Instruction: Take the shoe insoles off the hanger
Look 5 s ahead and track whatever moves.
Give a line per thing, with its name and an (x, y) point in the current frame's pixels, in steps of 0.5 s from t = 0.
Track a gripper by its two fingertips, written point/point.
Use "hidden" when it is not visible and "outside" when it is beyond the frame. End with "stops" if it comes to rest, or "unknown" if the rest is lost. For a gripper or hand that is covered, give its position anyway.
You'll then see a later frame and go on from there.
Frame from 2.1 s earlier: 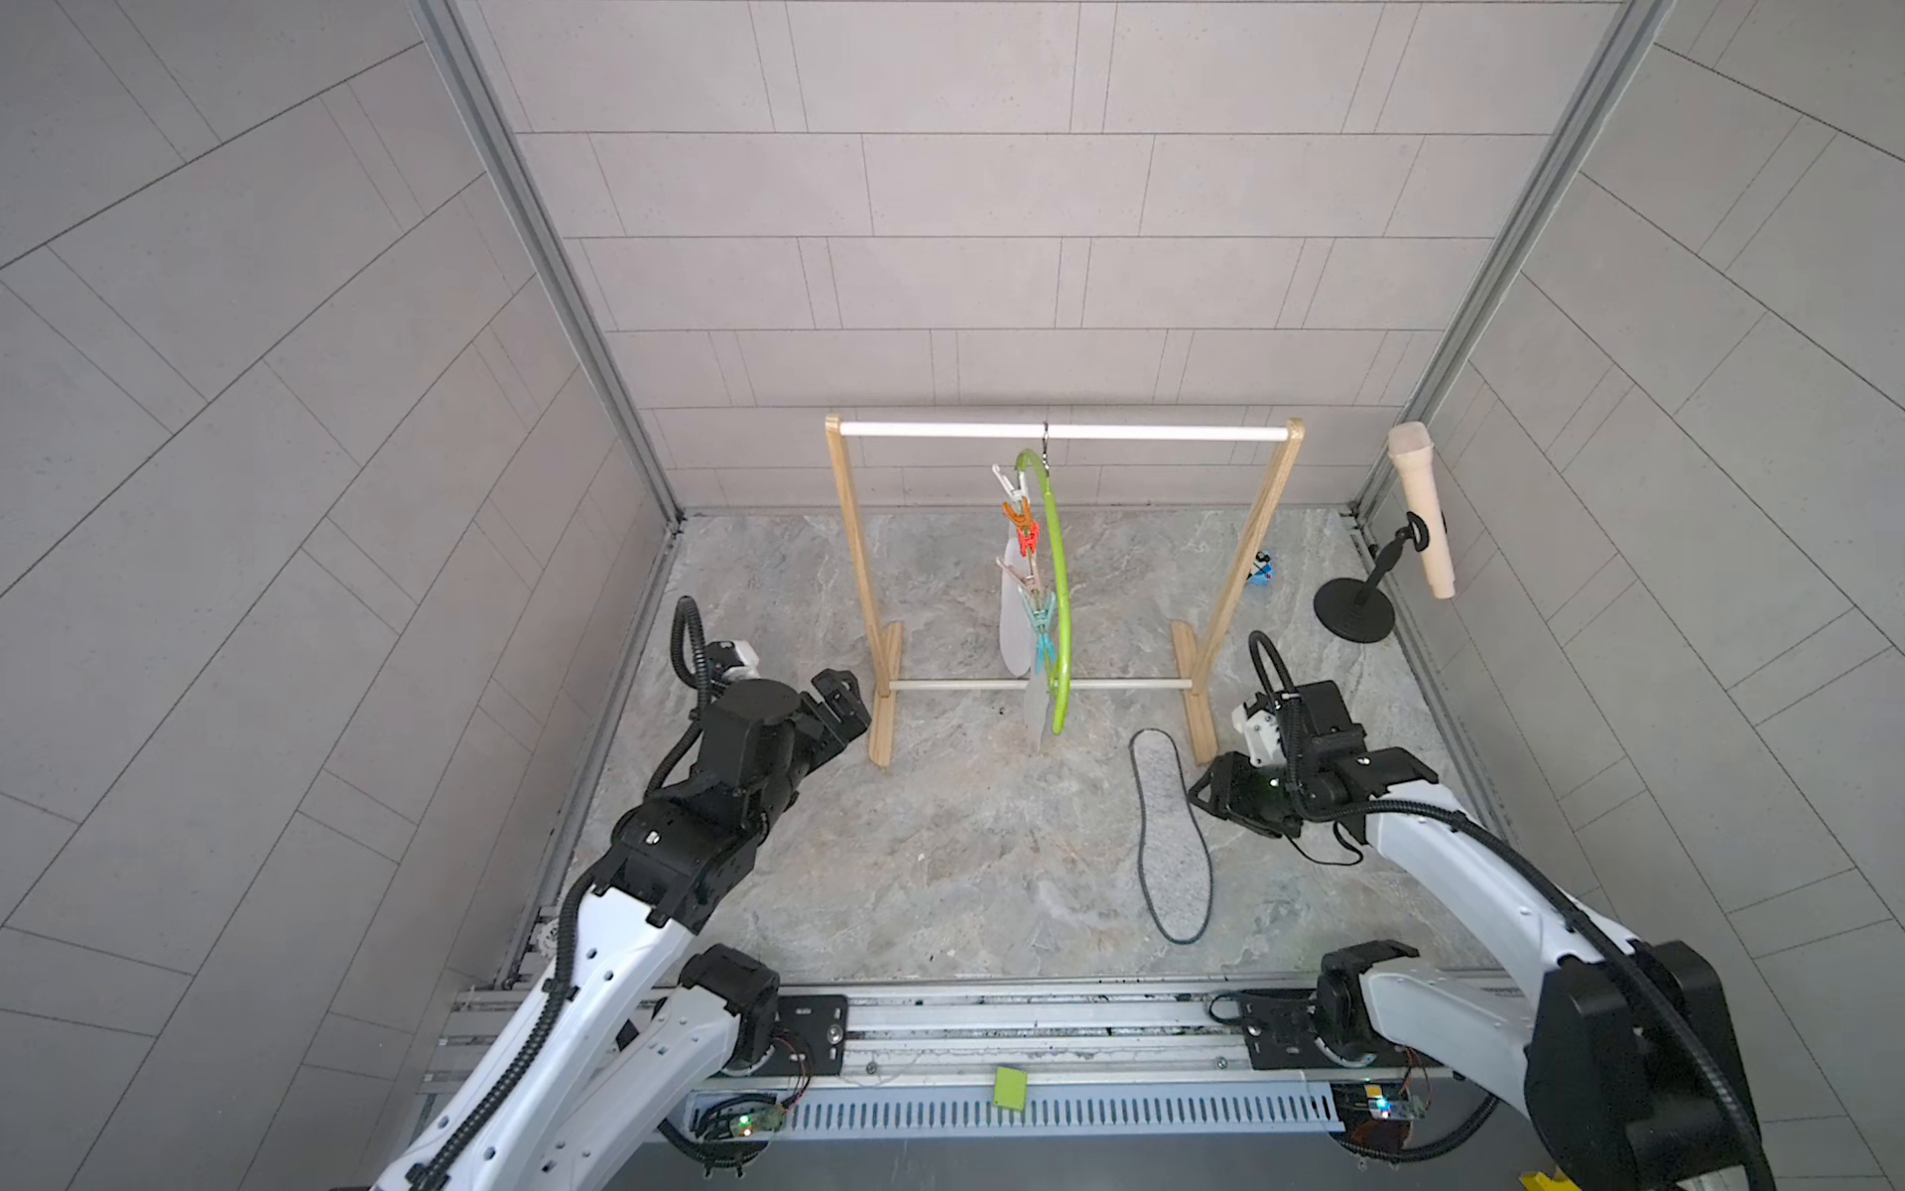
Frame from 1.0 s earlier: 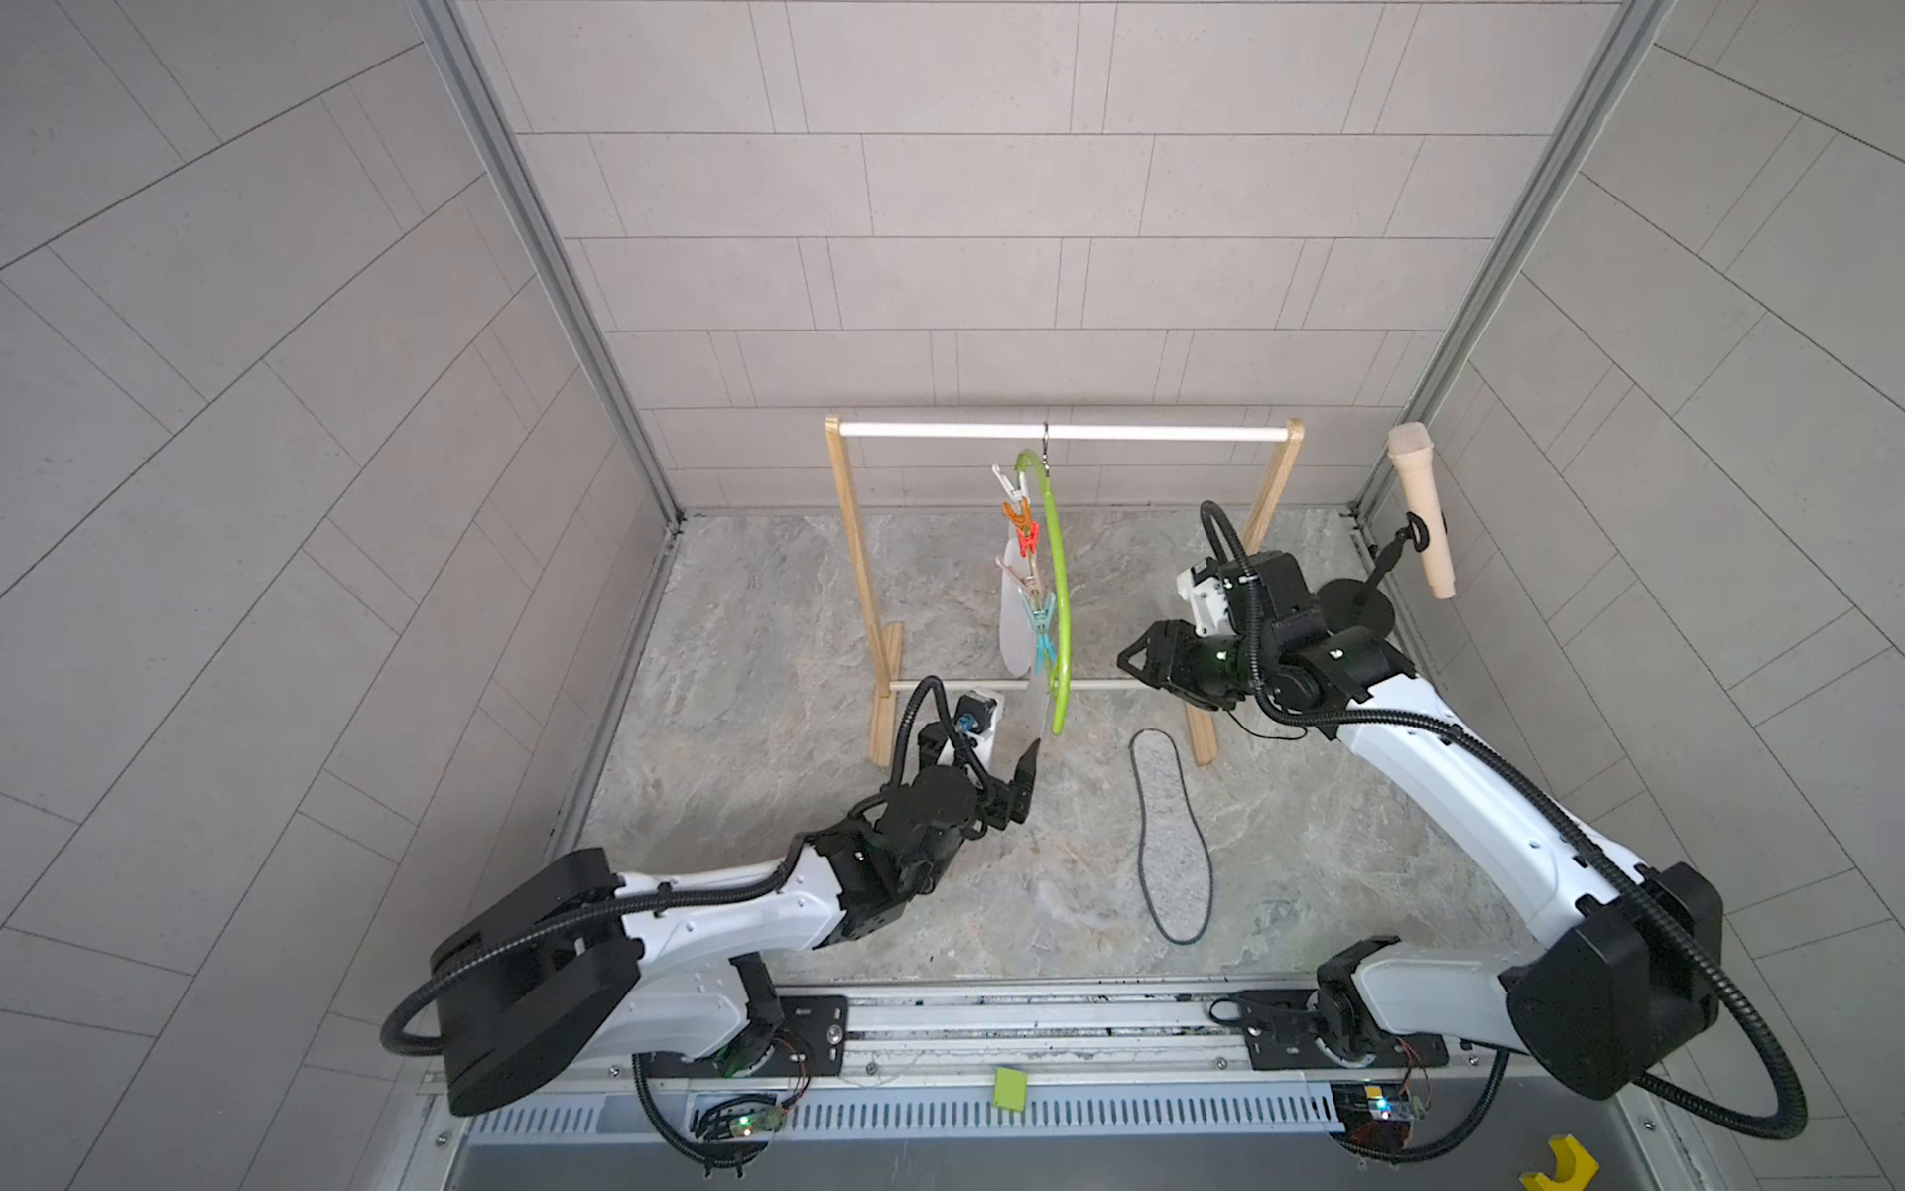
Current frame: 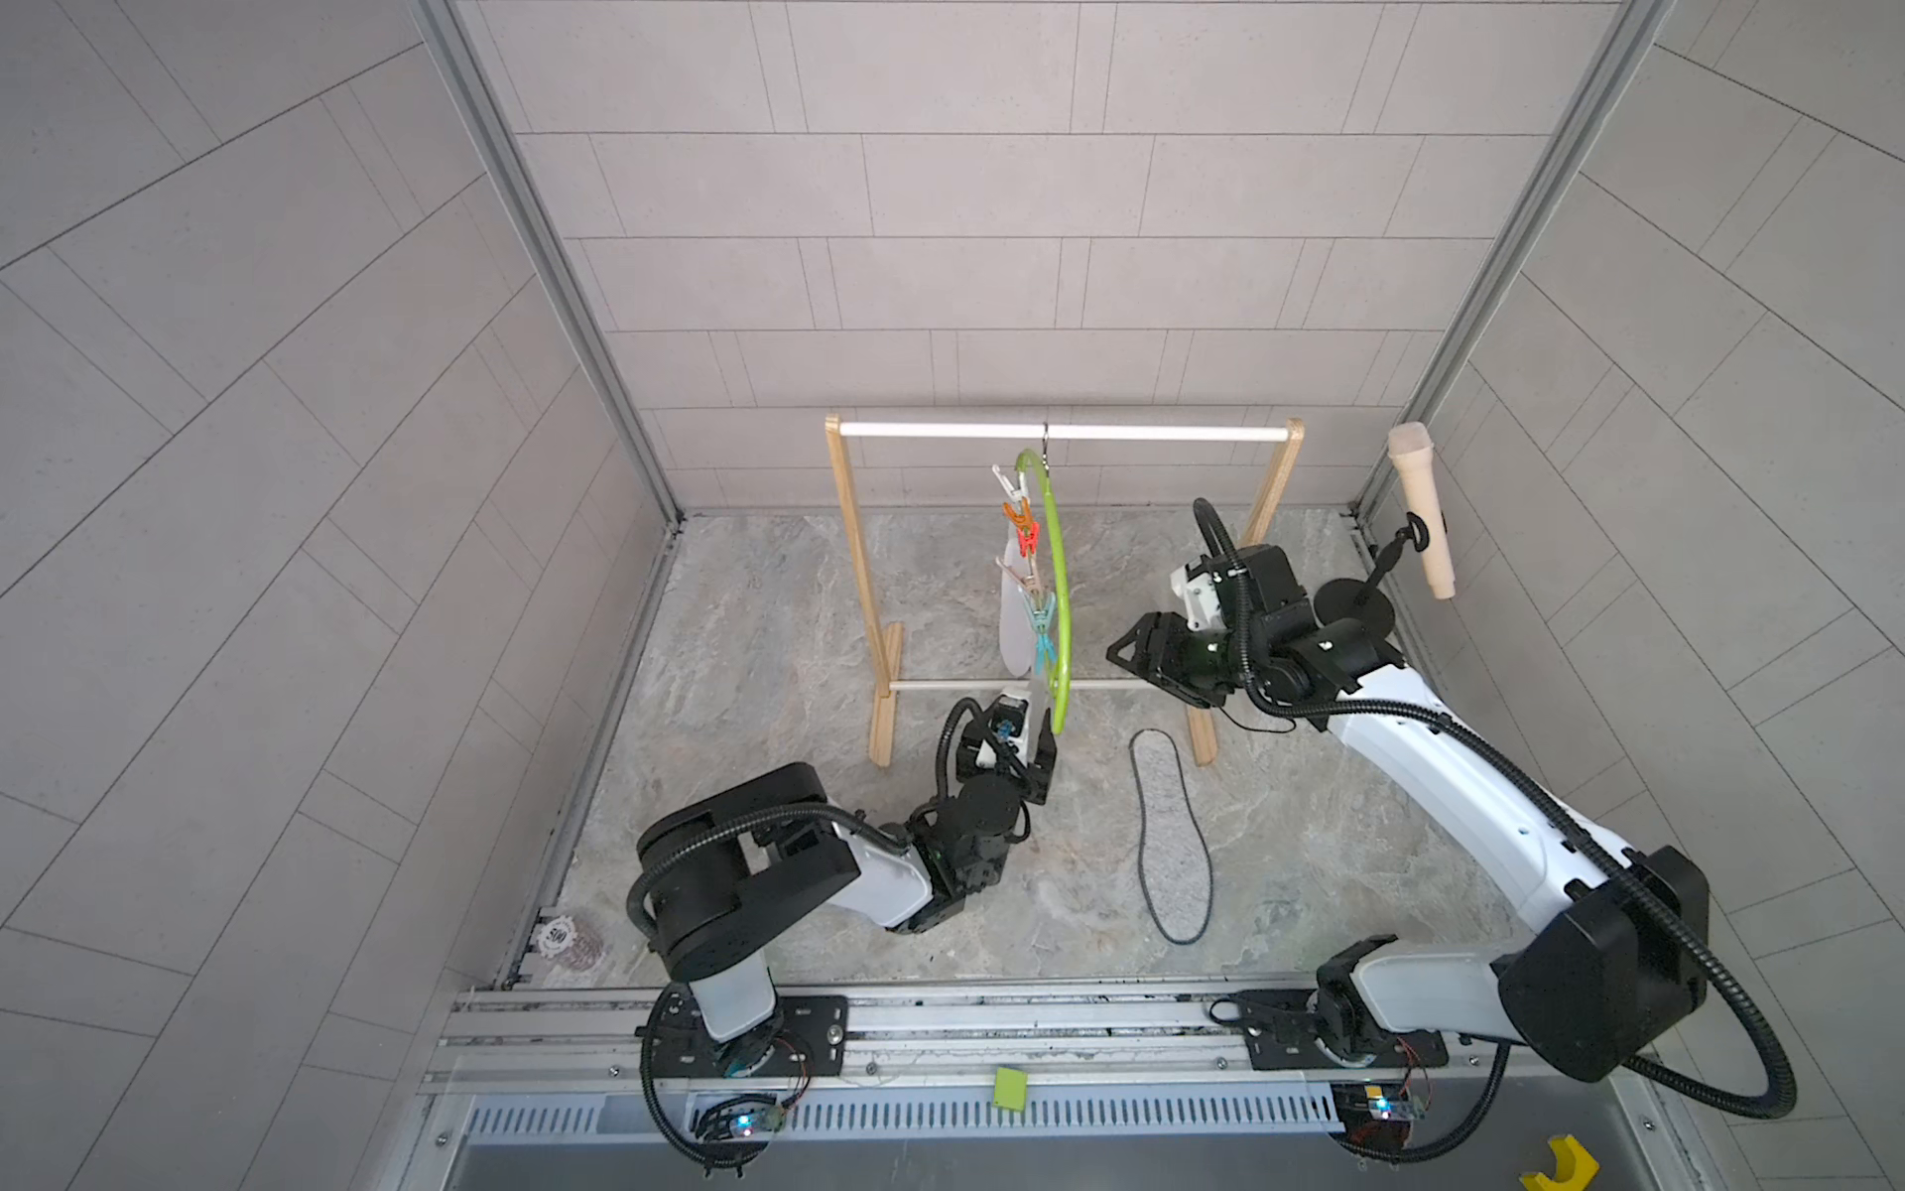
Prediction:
white ribbed insole: (1036, 691) (1016, 674) (993, 655) (979, 643) (979, 643) (979, 643) (982, 641) (966, 645) (907, 664) (890, 673) (881, 667)
left gripper: (1048, 712)/(1033, 712) (1022, 699)/(1011, 699) (991, 688)/(982, 688) (973, 681)/(964, 681) (973, 680)/(964, 680) (973, 679)/(964, 679) (978, 676)/(969, 676) (963, 683)/(954, 683) (924, 704)/(915, 704) (905, 715)/(896, 715) (887, 676)/(878, 676)
right gripper: (1107, 649)/(1119, 664) (1102, 625)/(1121, 651) (1100, 601)/(1128, 638) (1085, 587)/(1116, 632) (1052, 587)/(1078, 634) (1037, 591)/(1058, 630) (1041, 600)/(1052, 621) (1042, 601)/(1051, 619) (1042, 596)/(1055, 624) (1042, 581)/(1066, 634) (1128, 590)/(1164, 631)

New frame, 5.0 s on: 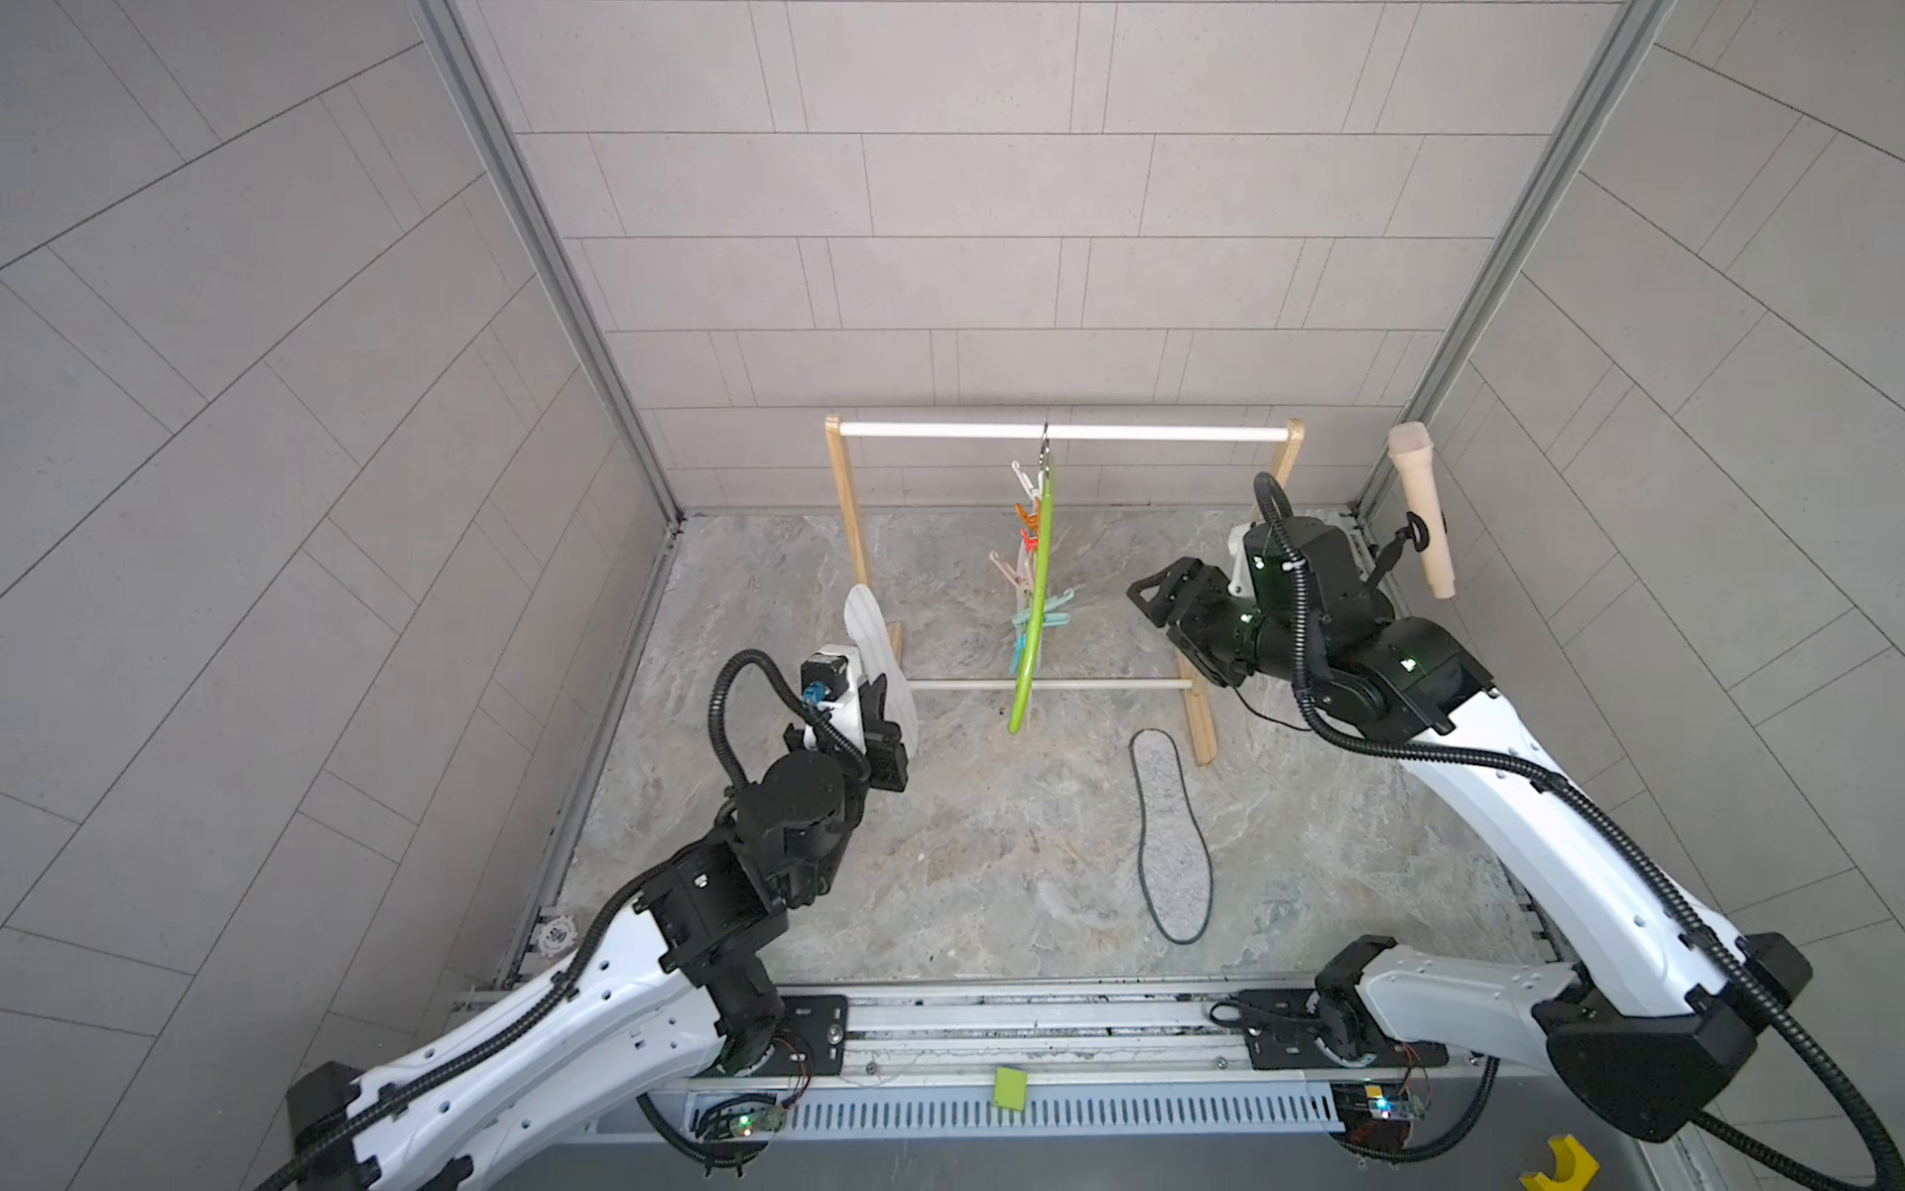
white ribbed insole: (881, 667) (884, 593) (988, 561) (1081, 539) (1107, 548) (1117, 555) (1112, 559) (1116, 566) (1116, 584) (1126, 616) (1142, 718)
left gripper: (887, 676)/(878, 676) (887, 595)/(881, 601) (981, 552)/(975, 558) (1066, 518)/(1060, 524) (1090, 522)/(1086, 528) (1101, 524)/(1097, 530) (1096, 526)/(1090, 532) (1098, 530)/(1092, 536) (1098, 545)/(1095, 551) (1098, 528)/(1090, 538) (979, 544)/(963, 556)
right gripper: (1128, 590)/(1164, 631) (1200, 622)/(1217, 646) (1190, 543)/(1204, 562) (1176, 479)/(1188, 494) (1146, 483)/(1156, 500) (1133, 490)/(1138, 510) (1132, 507)/(1134, 525) (1113, 530)/(1119, 536) (1113, 548)/(1116, 554) (1121, 578)/(1124, 584) (1134, 680)/(1138, 686)

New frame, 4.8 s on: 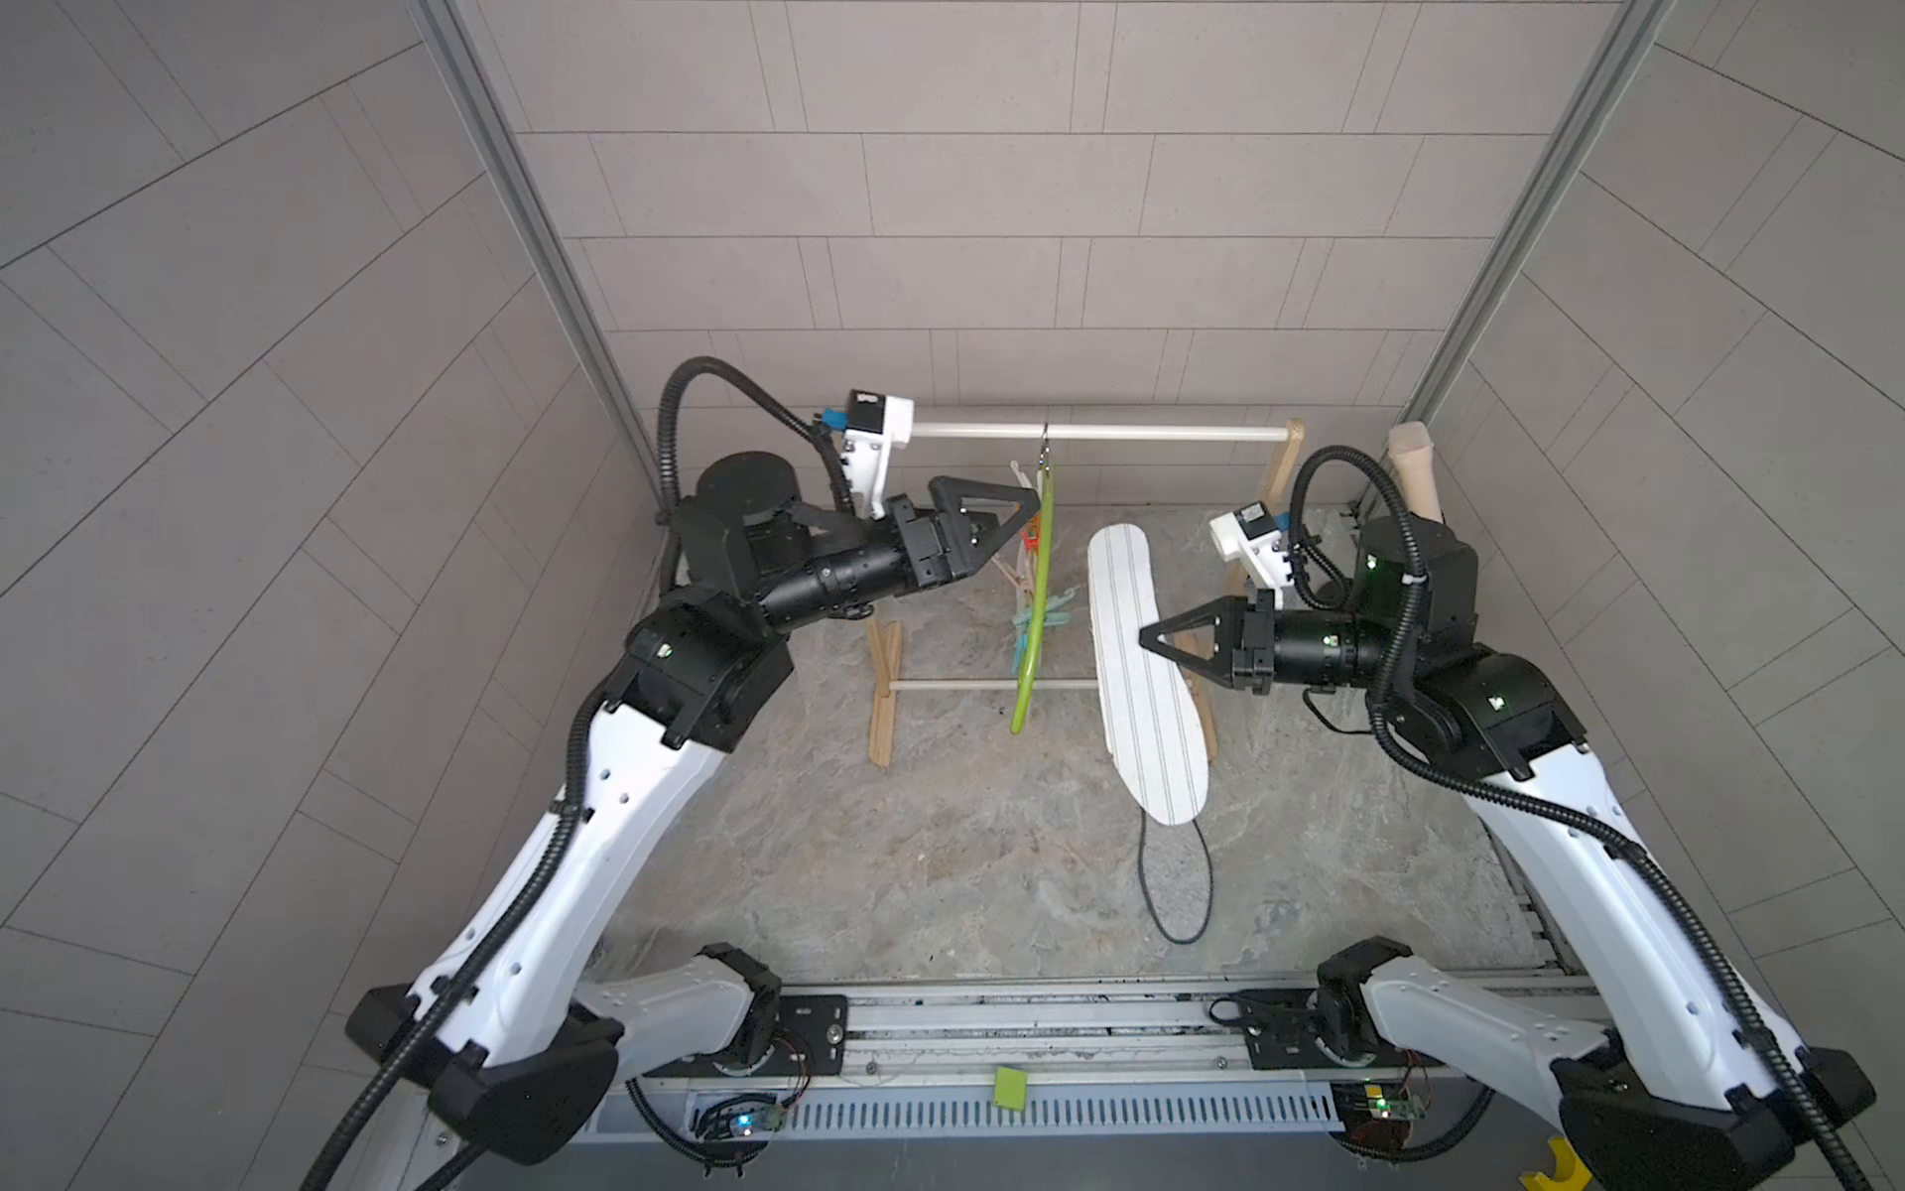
white ribbed insole: (1146, 673) (1135, 786) (1095, 837) (1097, 842) (1100, 847) stops
left gripper: (1039, 494)/(1027, 509) (890, 620)/(868, 626) (813, 703)/(786, 706) (819, 703)/(792, 706) (825, 703)/(798, 706) (828, 703)/(801, 706) (836, 700)/(807, 703) (896, 700)/(863, 706) (968, 713)/(932, 715) (1027, 713)/(987, 713) (1045, 689)/(1005, 689)
right gripper: (1140, 634)/(1143, 640) (1125, 749)/(1130, 755) (1086, 807)/(1092, 813) (1093, 815)/(1099, 821) (1098, 822)/(1104, 828) (1100, 823)/(1106, 831) (1107, 810)/(1116, 822) (1131, 715)/(1143, 729) (1109, 661)/(1124, 676) (1092, 627)/(1112, 642) (1086, 618)/(1109, 634)

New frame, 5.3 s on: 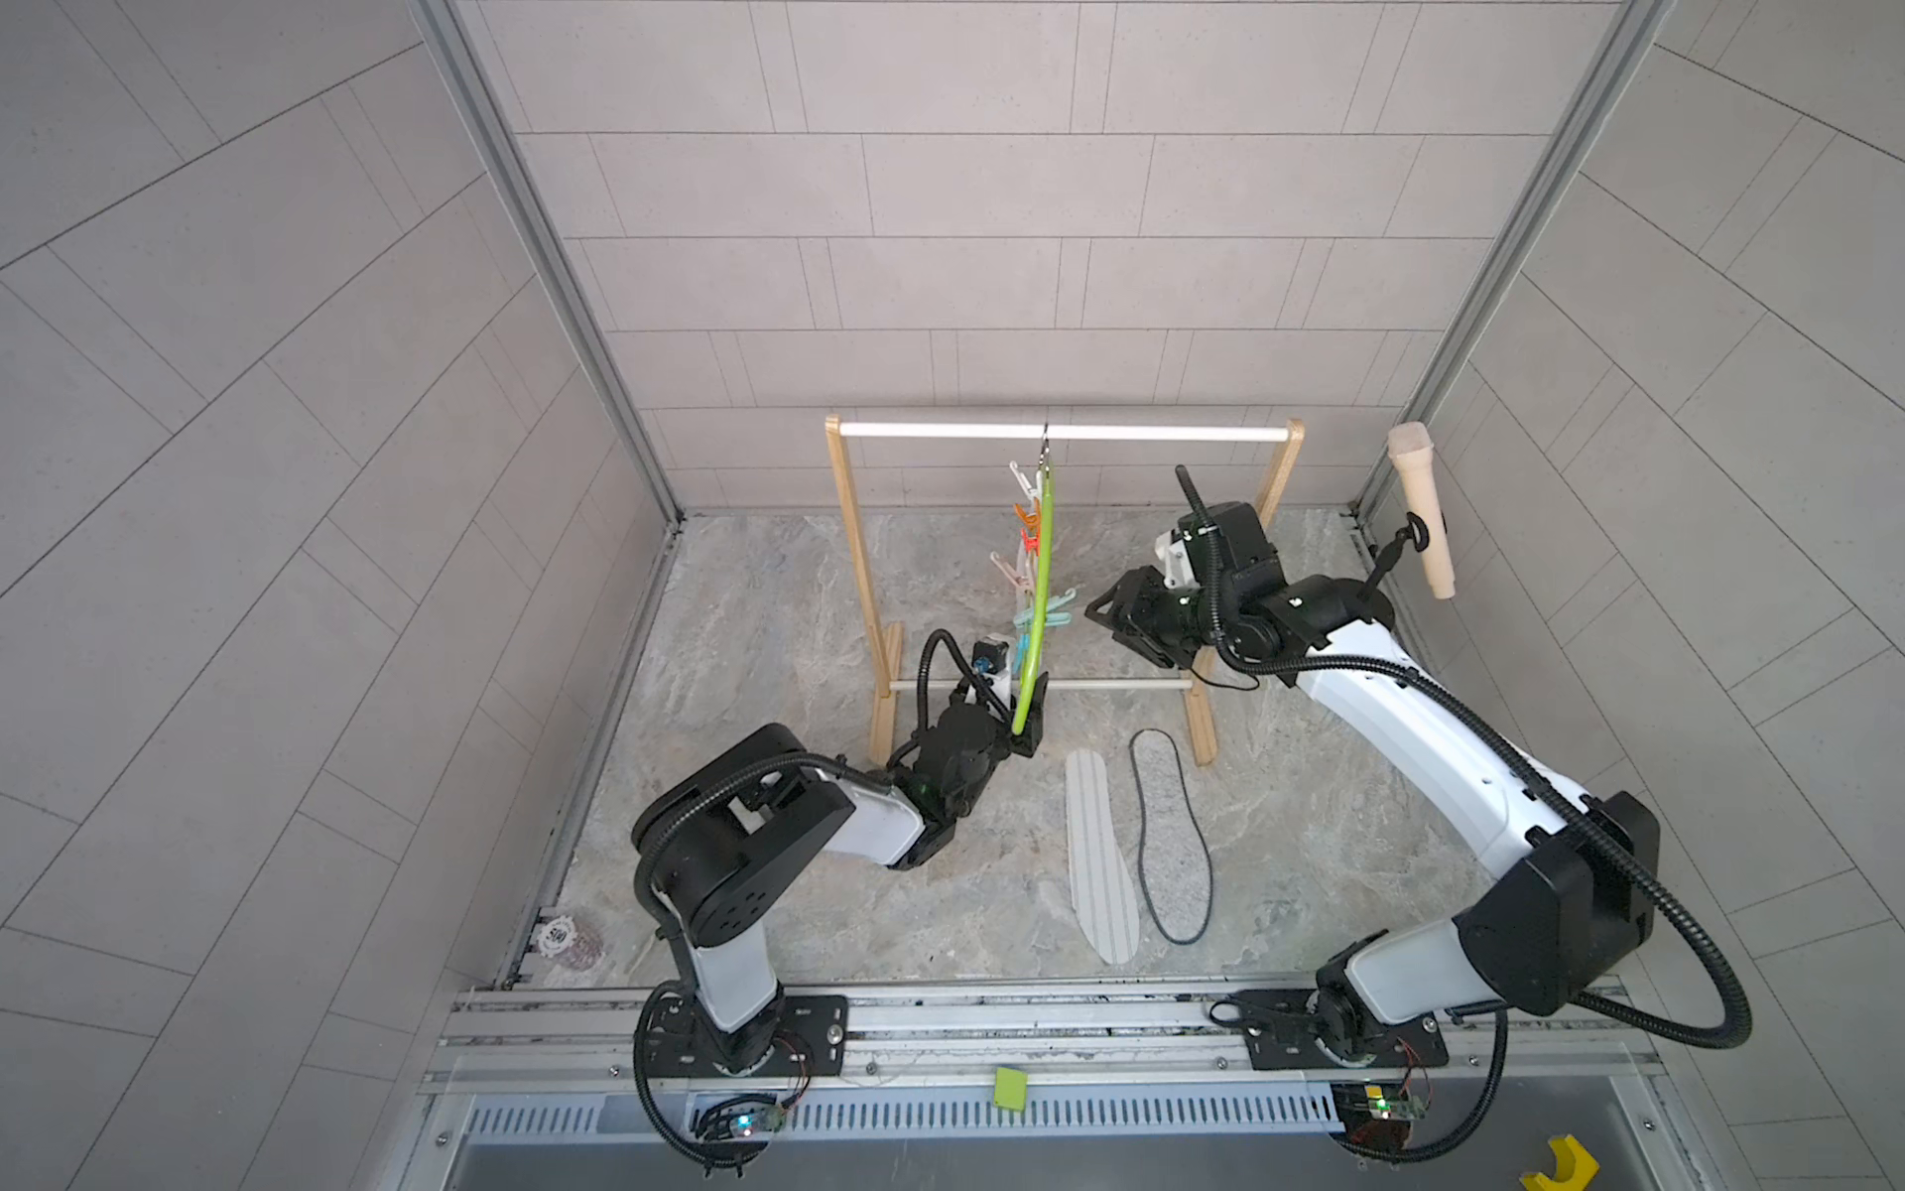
white ribbed insole: (1027, 631) (1012, 634) (992, 615) (986, 601) (985, 598) (979, 601) (964, 607) (950, 614) (936, 628) (926, 652) (916, 674)
left gripper: (1048, 673)/(1009, 673) (1013, 653)/(999, 653) (982, 640)/(973, 640) (972, 628)/(963, 628) (970, 625)/(961, 625) (967, 628)/(958, 628) (960, 634)/(951, 634) (952, 641)/(944, 641) (942, 651)/(933, 651) (932, 670)/(923, 670) (922, 685)/(913, 685)
right gripper: (1083, 610)/(1107, 628) (1074, 593)/(1105, 621) (1067, 566)/(1100, 605) (1055, 551)/(1083, 597) (1052, 550)/(1074, 591) (1052, 551)/(1070, 585) (1049, 552)/(1066, 581) (1046, 553)/(1061, 576) (1050, 550)/(1073, 588) (1090, 556)/(1120, 601) (1152, 573)/(1184, 612)

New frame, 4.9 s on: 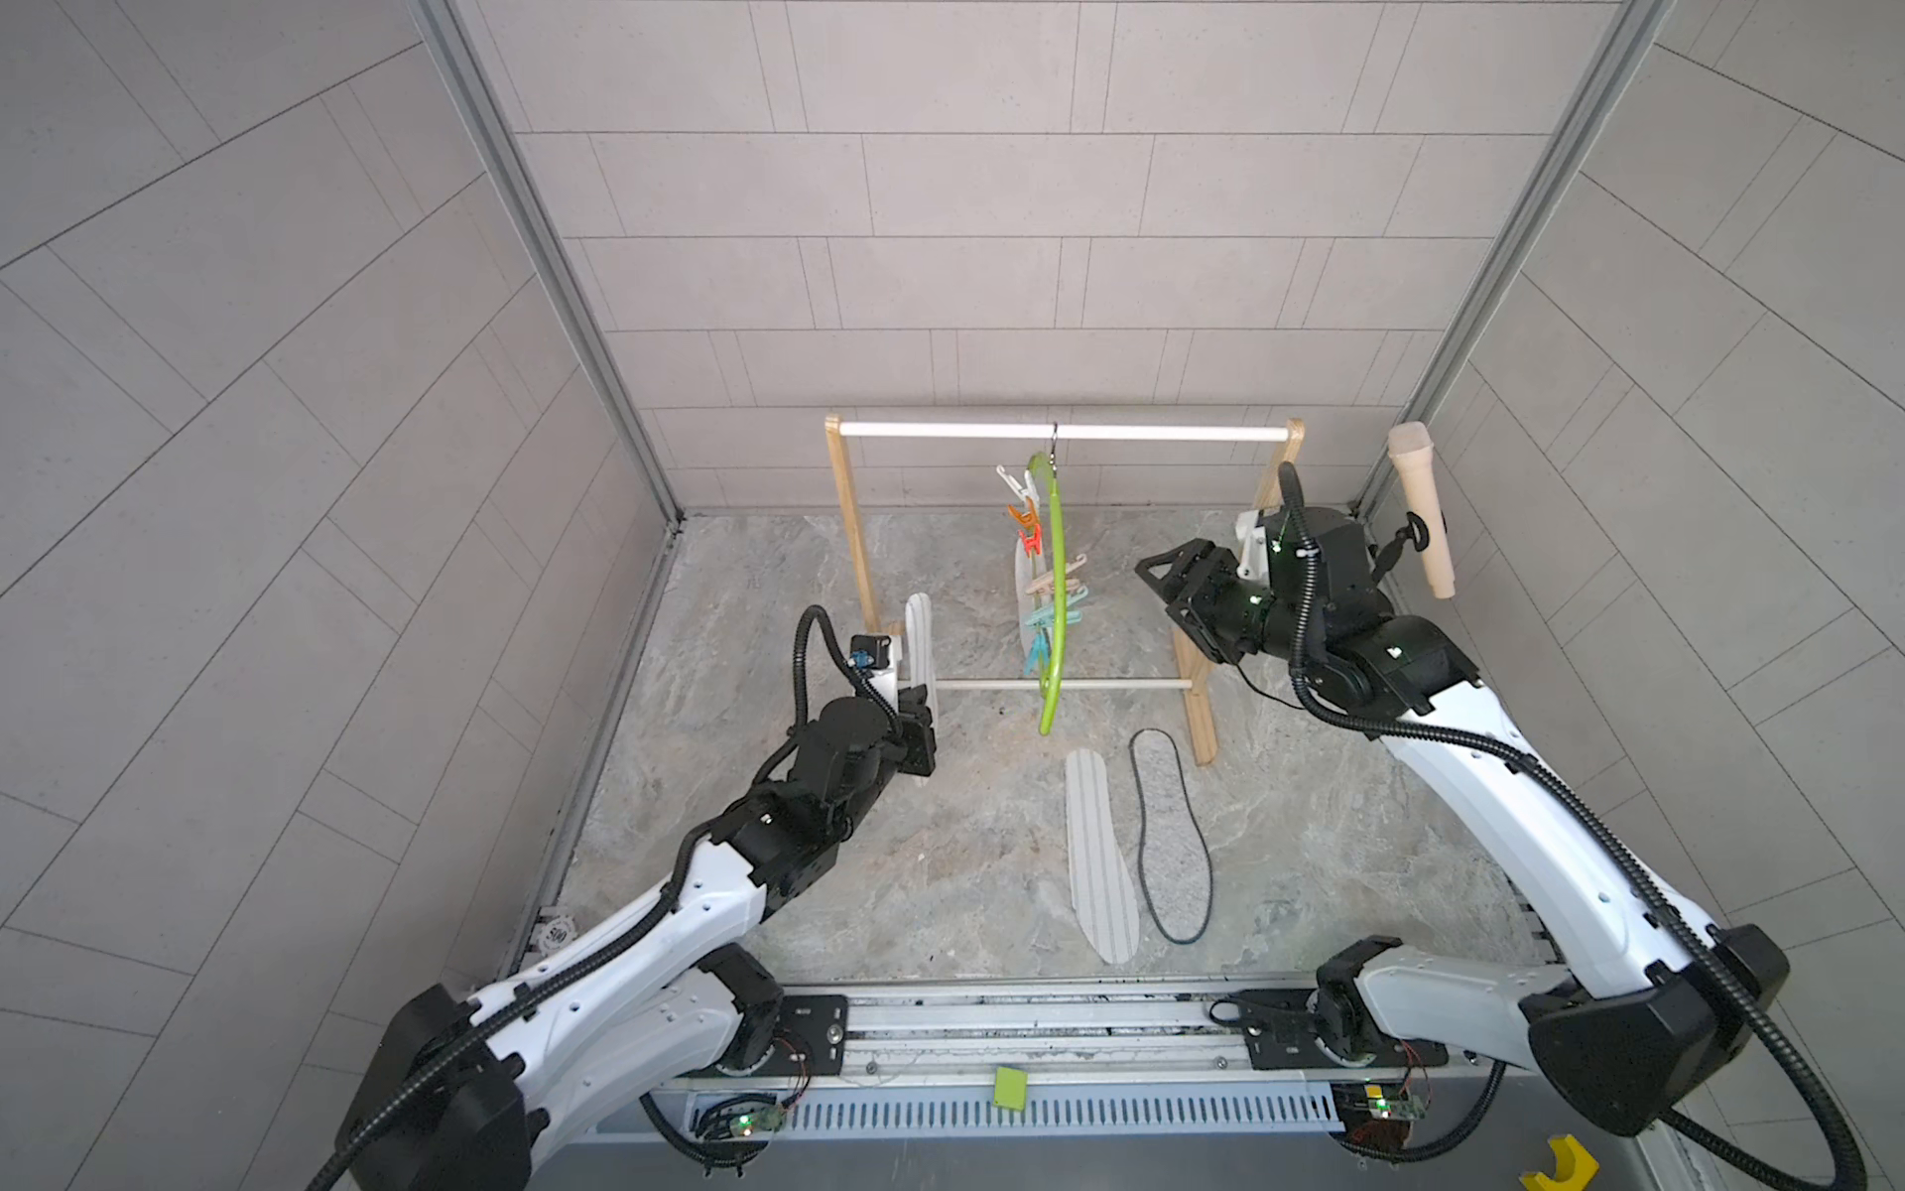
white ribbed insole: (920, 673) (907, 659) (936, 568) (1033, 513) (1078, 501) (1103, 496) (1108, 501) (1110, 505) (1110, 515) (1195, 585) (1180, 732)
left gripper: (926, 688)/(917, 688) (914, 657)/(905, 658) (946, 570)/(938, 573) (1038, 512)/(1032, 518) (1081, 494)/(1075, 500) (1103, 484)/(1097, 490) (1108, 489)/(1102, 495) (1110, 493)/(1104, 499) (1110, 503)/(1104, 512) (1016, 501)/(1000, 512) (897, 574)/(867, 586)
right gripper: (1134, 566)/(1167, 607) (1216, 603)/(1245, 632) (1254, 618)/(1277, 644) (1230, 552)/(1250, 575) (1221, 497)/(1234, 519) (1195, 477)/(1203, 495) (1153, 486)/(1158, 496) (1132, 493)/(1135, 499) (1134, 500)/(1137, 506) (1218, 572)/(1221, 578) (1192, 713)/(1198, 719)

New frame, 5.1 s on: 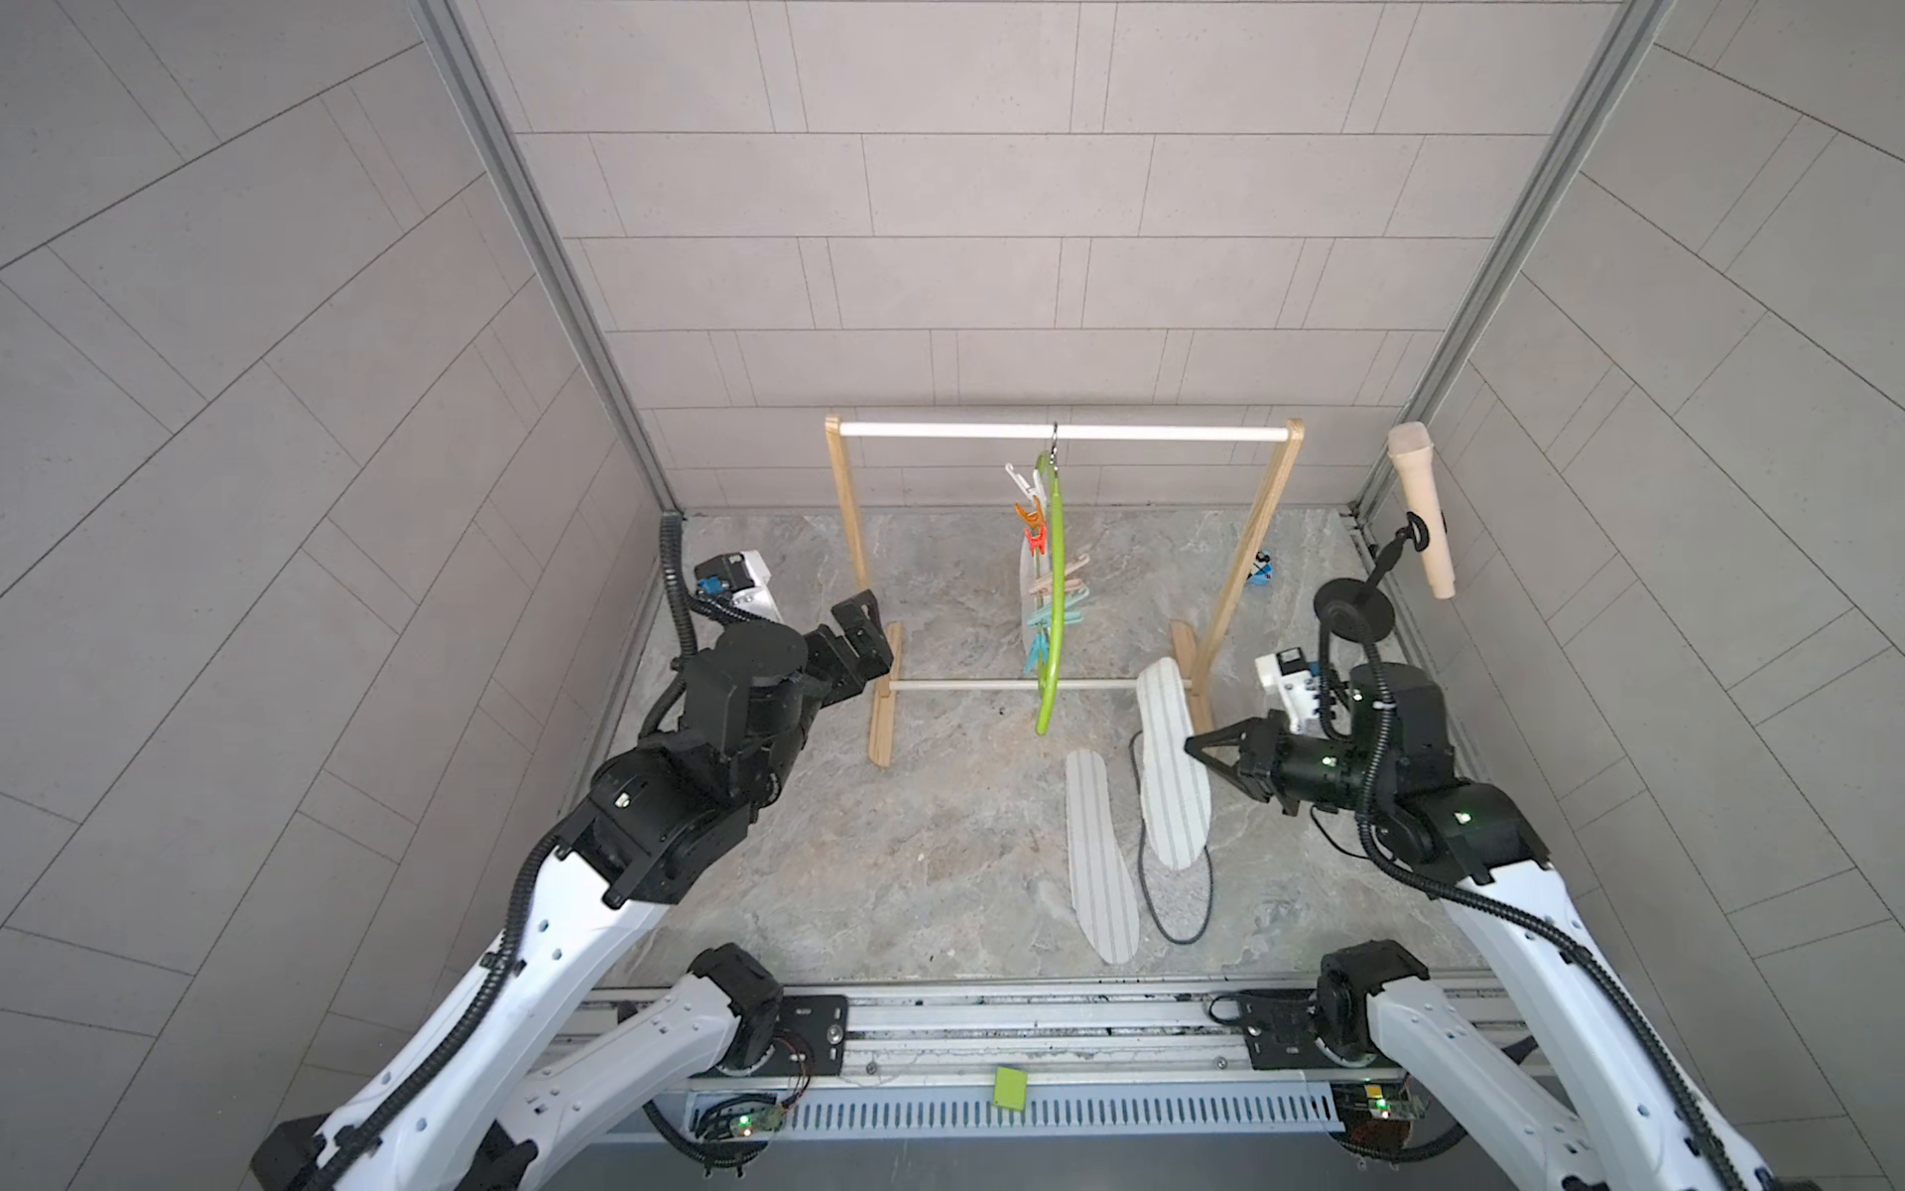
white ribbed insole: (1173, 765) (1069, 828) (1024, 822) (1027, 834) (1024, 846) stops
left gripper: (872, 593)/(839, 604) (842, 649)/(810, 661) (842, 664)/(807, 673) (842, 670)/(807, 682) (848, 673)/(813, 685) (848, 676)/(813, 685) (868, 672)/(832, 683) (919, 674)/(883, 684) (977, 676)/(940, 683) (1021, 670)/(984, 672) (1039, 664)/(1003, 664)
right gripper: (1182, 744)/(1188, 750) (1069, 804)/(1075, 810) (1030, 804)/(1036, 810) (1036, 816)/(1042, 822) (1036, 831)/(1042, 837) (1037, 832)/(1045, 842) (1073, 788)/(1085, 806) (1135, 718)/(1150, 738) (1152, 657)/(1169, 678) (1140, 639)/(1159, 658) (1134, 640)/(1155, 658)

